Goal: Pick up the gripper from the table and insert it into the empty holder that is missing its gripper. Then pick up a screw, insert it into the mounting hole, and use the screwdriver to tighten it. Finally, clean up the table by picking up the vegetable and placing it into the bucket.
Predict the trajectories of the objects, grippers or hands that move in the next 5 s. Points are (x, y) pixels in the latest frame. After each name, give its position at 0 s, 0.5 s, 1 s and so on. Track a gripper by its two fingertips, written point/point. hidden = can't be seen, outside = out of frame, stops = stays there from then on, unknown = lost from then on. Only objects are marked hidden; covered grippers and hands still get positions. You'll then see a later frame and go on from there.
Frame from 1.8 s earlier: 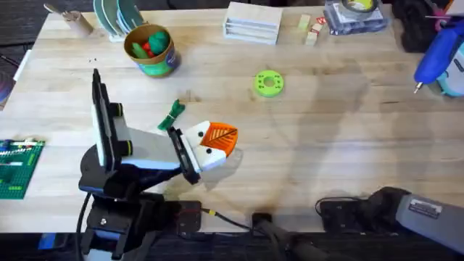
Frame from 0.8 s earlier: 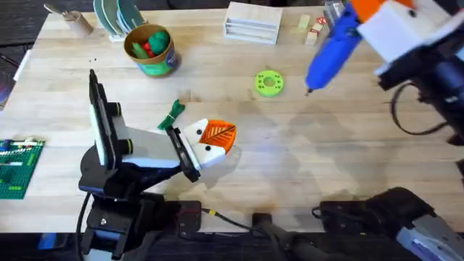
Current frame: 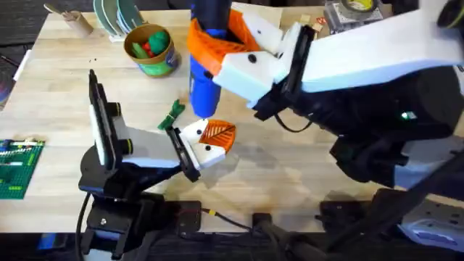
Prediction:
blue electric screwdriver: (209, 45) (202, 49) (194, 52) (196, 44) (229, 30) (289, 32) (305, 59) (307, 64) stops
left gripper: (235, 125)/(236, 128) (235, 125)/(236, 128) (235, 125)/(236, 128) (235, 125)/(236, 128) (235, 125)/(236, 128) (235, 125)/(236, 128) (235, 125)/(236, 128) (235, 125)/(236, 128) (230, 119)/(240, 134) (230, 119)/(241, 136) (218, 109)/(243, 141)
right gripper: (194, 20)/(225, 9) (186, 32)/(216, 20) (178, 44)/(207, 31) (181, 29)/(212, 16) (213, 14)/(240, 3) (286, 35)/(296, 20) (303, 66)/(308, 50) (298, 80)/(310, 42) (290, 70)/(312, 30) (292, 38)/(315, 5) (287, 34)/(310, 11)

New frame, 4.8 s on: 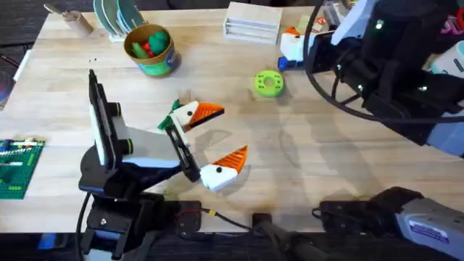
green toy vegetable bundle: (172, 115) (172, 115) (172, 115) (172, 115) (172, 115) (172, 115) (172, 116) (173, 117) (160, 67) (135, 25) (142, 44)
left gripper: (224, 109)/(247, 145) (209, 109)/(238, 135) (189, 107)/(221, 123) (162, 102)/(194, 111) (155, 100)/(187, 110) (160, 105)/(192, 118) (165, 110)/(188, 121) (171, 114)/(180, 118) (157, 63)/(167, 67) (130, 21)/(141, 22) (115, 33)/(165, 20)
right gripper: (291, 28)/(313, 0) (282, 42)/(305, 28) (277, 49)/(300, 45) (277, 45)/(299, 44) (278, 44)/(299, 44) (278, 44)/(299, 44) (278, 44)/(299, 44) (278, 44)/(299, 44) (276, 46)/(297, 46) (274, 50)/(294, 49) (272, 54)/(291, 52)

